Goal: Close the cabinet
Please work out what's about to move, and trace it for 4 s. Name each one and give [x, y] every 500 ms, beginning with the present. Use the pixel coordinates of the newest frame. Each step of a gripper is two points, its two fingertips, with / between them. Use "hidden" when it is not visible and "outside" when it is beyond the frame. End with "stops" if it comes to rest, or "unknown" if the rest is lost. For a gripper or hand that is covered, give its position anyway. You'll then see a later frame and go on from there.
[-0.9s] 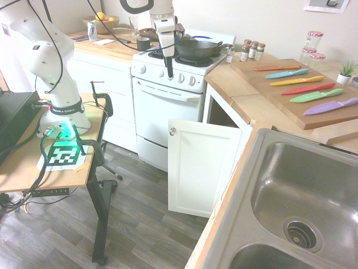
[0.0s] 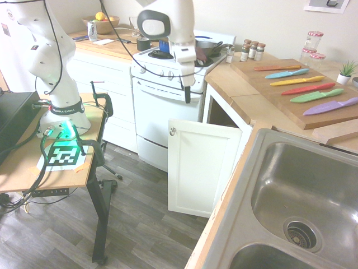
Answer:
gripper: [187, 100]/[184, 90] [200, 124]/[197, 111] [204, 139]/[200, 126] [205, 142]/[201, 130] [205, 143]/[201, 131] [204, 142]/[201, 134] [198, 140]/[198, 138] [194, 133]/[194, 133] [192, 126]/[192, 126]

